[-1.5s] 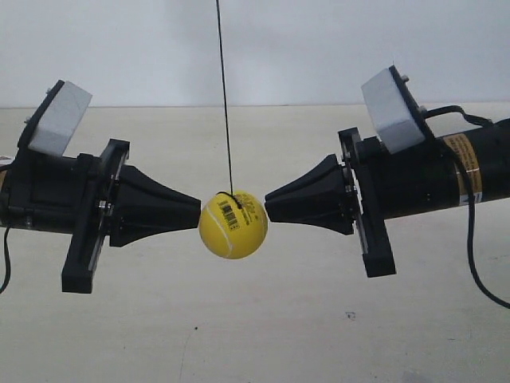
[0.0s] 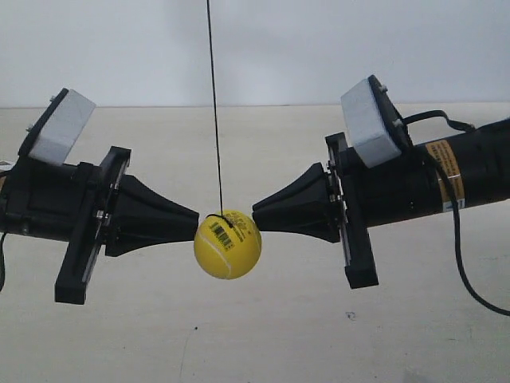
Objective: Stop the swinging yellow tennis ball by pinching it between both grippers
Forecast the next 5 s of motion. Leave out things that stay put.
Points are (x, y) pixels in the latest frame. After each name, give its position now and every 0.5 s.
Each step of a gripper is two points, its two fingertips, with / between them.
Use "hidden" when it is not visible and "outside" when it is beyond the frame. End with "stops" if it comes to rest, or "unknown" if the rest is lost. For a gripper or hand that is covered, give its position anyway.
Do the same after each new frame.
yellow tennis ball: (228, 244) (231, 242) (237, 235) (241, 227) (245, 241) (251, 227) (247, 240) (244, 253) (267, 239) (260, 247) (247, 248)
robot's left gripper: (205, 227)/(205, 231) (205, 227)/(205, 231) (194, 213)/(194, 217) (137, 136)/(138, 140) outside outside outside stops
robot's right gripper: (248, 221)/(248, 221) (247, 220)/(247, 220) (254, 214)/(254, 214) (275, 124)/(275, 124) outside outside outside outside outside outside outside

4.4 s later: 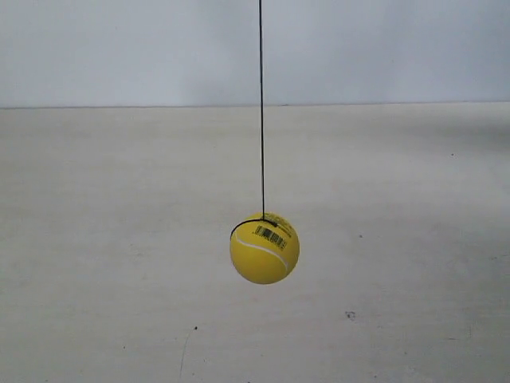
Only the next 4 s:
yellow tennis ball: (265, 248) (241, 243) (267, 264) (265, 261) (262, 257) (261, 256) (266, 261) (271, 266) (273, 269)

